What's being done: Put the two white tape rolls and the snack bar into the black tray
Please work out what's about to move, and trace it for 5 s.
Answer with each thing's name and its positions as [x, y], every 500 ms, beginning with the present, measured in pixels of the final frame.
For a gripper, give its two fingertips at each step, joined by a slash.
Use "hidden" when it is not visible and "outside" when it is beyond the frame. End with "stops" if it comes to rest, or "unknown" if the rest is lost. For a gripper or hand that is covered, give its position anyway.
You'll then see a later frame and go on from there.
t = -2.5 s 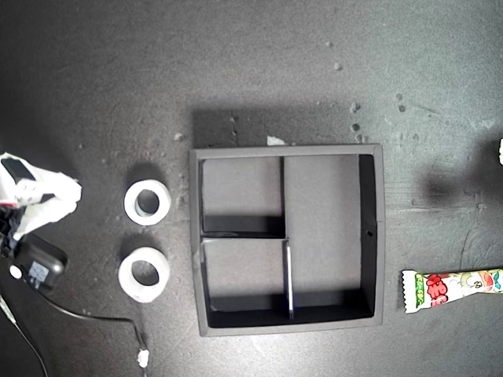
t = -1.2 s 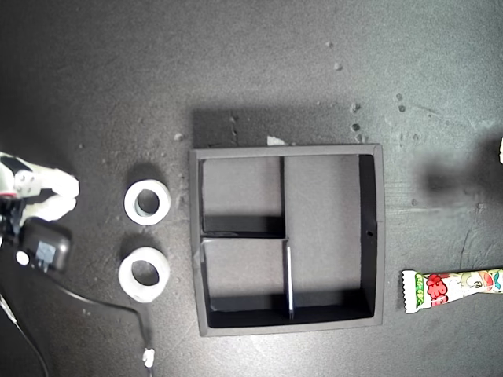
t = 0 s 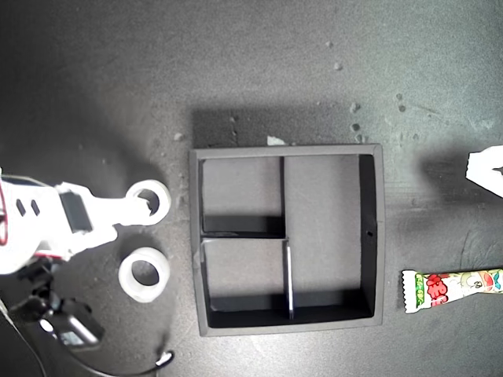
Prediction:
small white tape roll: [148, 202] [150, 202] [158, 206] [174, 218] [191, 229] [221, 241] [246, 291] [244, 306] [243, 294] [238, 292] [238, 292]
colourful wrapped snack bar: [483, 282] [483, 282] [483, 282] [483, 282] [483, 282] [483, 282] [483, 282] [483, 282] [483, 282] [487, 283] [497, 286]
left gripper: [149, 207]/[116, 232] [151, 205]/[127, 221] [159, 209]/[140, 218] [176, 220]/[157, 228] [194, 231]/[174, 239] [225, 245]/[204, 252] [249, 294]/[229, 296] [245, 307]/[227, 306] [258, 295]/[224, 301] [233, 284]/[200, 298] [160, 265]/[131, 295]
right gripper: [469, 159]/[468, 173] [468, 168]/[466, 184] [464, 186]/[464, 208] [458, 217]/[461, 254] [452, 248]/[459, 300] [429, 237]/[439, 297] [442, 181]/[434, 263] [416, 272]/[439, 328] [446, 296]/[467, 354] [461, 281]/[476, 330] [483, 272]/[488, 305]

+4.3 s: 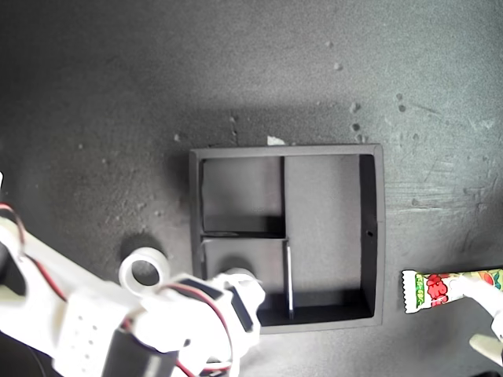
large white tape roll: [144, 274] [144, 274] [144, 274] [143, 272] [143, 270] [159, 259] [210, 236] [255, 201] [241, 199] stops
colourful wrapped snack bar: [483, 282] [493, 285] [501, 292] [470, 294] [438, 296] [383, 256] [342, 223] stops
left gripper: [262, 292]/[228, 298] [189, 273]/[159, 296] [147, 273]/[120, 302] [147, 268]/[125, 292] [148, 264]/[130, 282] [163, 257]/[145, 270] [214, 235]/[193, 246] [255, 200]/[237, 210] [251, 189]/[225, 216] [151, 181]/[138, 204] [100, 187]/[94, 205]
right gripper: [452, 284]/[471, 340] [474, 275]/[483, 315] [498, 285]/[500, 306] [457, 295]/[461, 311] [415, 306]/[421, 315] [358, 266]/[367, 273] [317, 231]/[329, 237] [291, 217]/[347, 240] [398, 236]/[409, 250] outside [479, 181]/[479, 194]

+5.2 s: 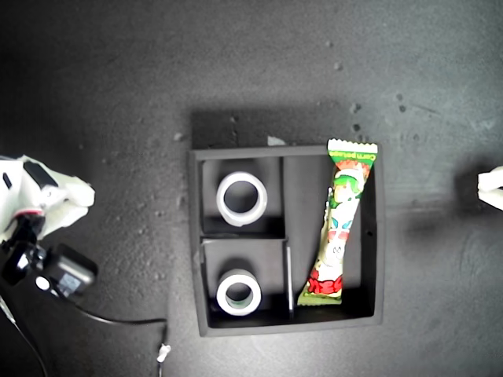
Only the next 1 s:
left gripper: [94, 193]/[87, 209] [96, 194]/[92, 210] [83, 188]/[79, 204]
right gripper: [479, 181]/[479, 194] [487, 179]/[487, 193] [496, 165]/[496, 179]

